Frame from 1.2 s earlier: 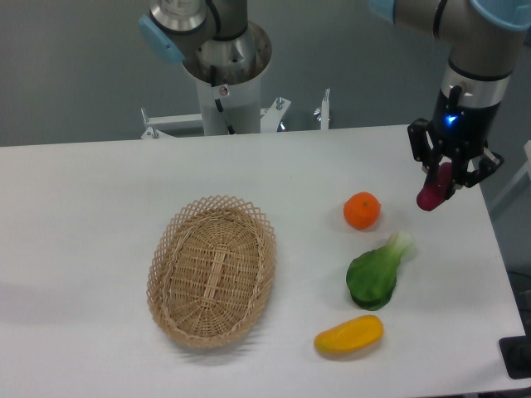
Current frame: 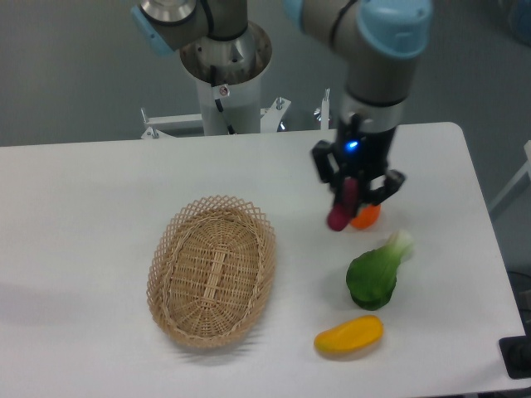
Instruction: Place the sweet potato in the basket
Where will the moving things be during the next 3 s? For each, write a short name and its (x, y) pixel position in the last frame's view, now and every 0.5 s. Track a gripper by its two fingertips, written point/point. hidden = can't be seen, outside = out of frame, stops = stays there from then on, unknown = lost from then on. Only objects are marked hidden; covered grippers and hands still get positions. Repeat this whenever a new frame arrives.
purple sweet potato: (344, 205) (285, 231) (234, 256) (203, 268) (196, 270) stops
gripper: (355, 212)/(339, 204) (263, 254)/(247, 249) (228, 271)/(215, 265) (210, 272)/(197, 267) (208, 273)/(191, 266) (230, 278)/(189, 264) (312, 282)/(259, 276)

